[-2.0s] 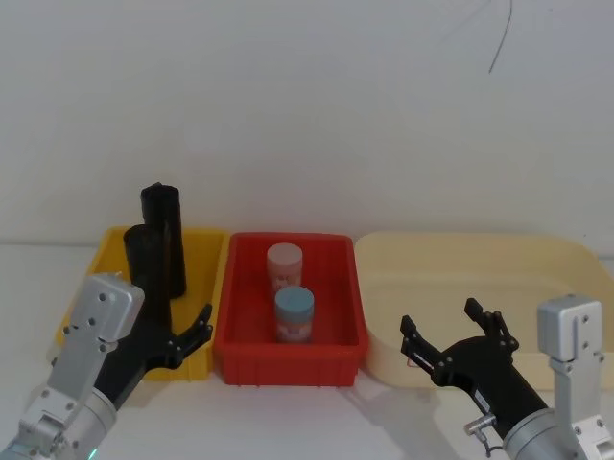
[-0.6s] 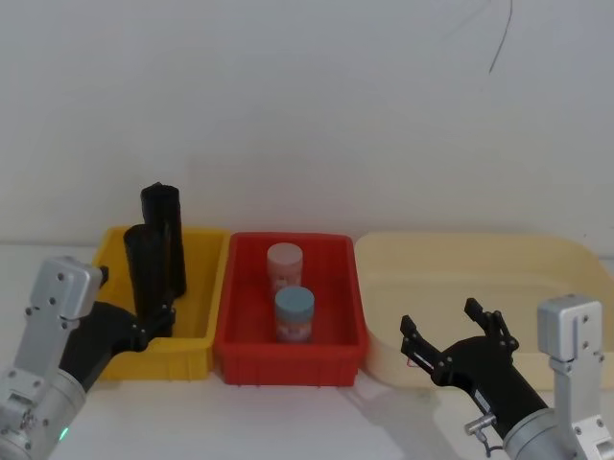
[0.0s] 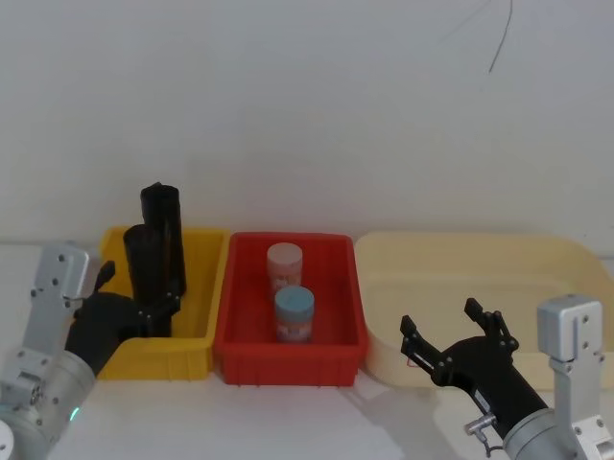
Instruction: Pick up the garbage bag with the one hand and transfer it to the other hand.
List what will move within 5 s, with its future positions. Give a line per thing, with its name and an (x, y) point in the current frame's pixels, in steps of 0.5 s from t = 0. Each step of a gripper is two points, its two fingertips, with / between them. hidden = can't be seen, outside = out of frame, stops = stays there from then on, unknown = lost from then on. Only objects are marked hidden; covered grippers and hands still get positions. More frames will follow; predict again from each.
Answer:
black garbage bag roll: (149, 282) (149, 282) (149, 282) (149, 281) (160, 274) (210, 246) (295, 217) (364, 212) (390, 218) (404, 226) (411, 233)
robot's left gripper: (113, 264)/(174, 283) (118, 257)/(178, 273) (124, 248)/(183, 263) (129, 245)/(176, 255) (143, 240)/(172, 247) (194, 202)/(222, 212) (296, 172)/(323, 184) (363, 168)/(390, 179) (387, 176)/(413, 187) (404, 184)/(430, 197) (410, 186)/(436, 202)

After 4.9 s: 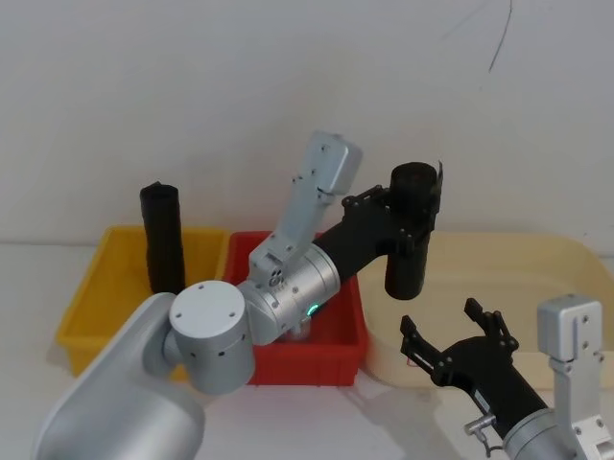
black garbage bag roll: (411, 231) (411, 239) (412, 243) (413, 245) (413, 246) (413, 246) (415, 243) (427, 237) (451, 243) (472, 267) (492, 292)
robot's left gripper: (409, 186)/(436, 201) (412, 192)/(438, 209) (415, 197)/(441, 214) (416, 199)/(442, 216) (416, 200)/(442, 217) (416, 199)/(442, 217) (416, 199)/(442, 217) (404, 192)/(455, 225) (401, 190)/(457, 227) (401, 190)/(457, 227) (389, 187)/(445, 223)
robot's right gripper: (404, 323)/(465, 304) (404, 323)/(465, 304) (403, 318)/(464, 299) (392, 301)/(451, 281) (371, 288)/(428, 266) (365, 276)/(407, 259) (369, 268)/(400, 255) (380, 261)/(411, 249) (427, 252)/(456, 242) (470, 248)/(512, 237) (444, 245)/(497, 226)

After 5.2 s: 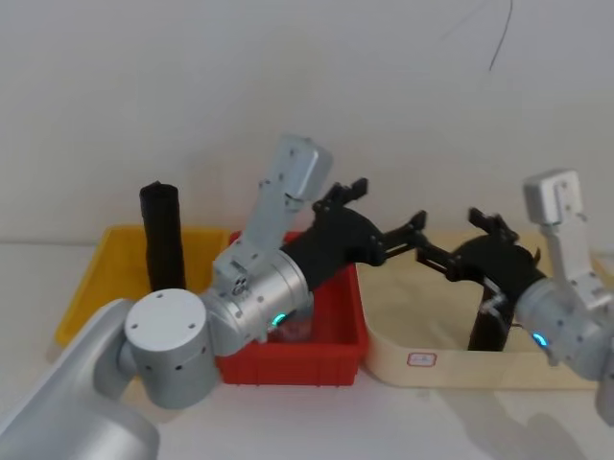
robot's left gripper: (366, 182)/(423, 216) (288, 176)/(346, 204) (201, 184)/(261, 204) (163, 191)/(225, 208) (151, 193)/(214, 210) stops
robot's right gripper: (415, 237)/(468, 214) (347, 209)/(398, 177) (299, 242)/(346, 207) (271, 292)/(314, 256) (259, 305)/(302, 270) (257, 299)/(299, 265) (264, 303)/(305, 267) (265, 308)/(303, 270) (259, 316)/(296, 277) (260, 322)/(295, 282) (265, 323)/(297, 287)

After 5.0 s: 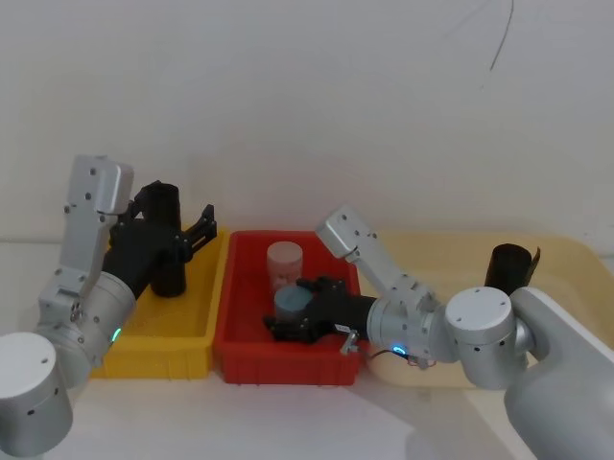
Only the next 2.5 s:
small jar with blue lid: (293, 313) (294, 311) (308, 281) (353, 239) (401, 266) (426, 316)
robot's right gripper: (265, 323)/(297, 287) (272, 317)/(296, 289) (281, 280)/(307, 252) (335, 226)/(365, 199) (380, 260)/(411, 233) (395, 292)/(439, 254)

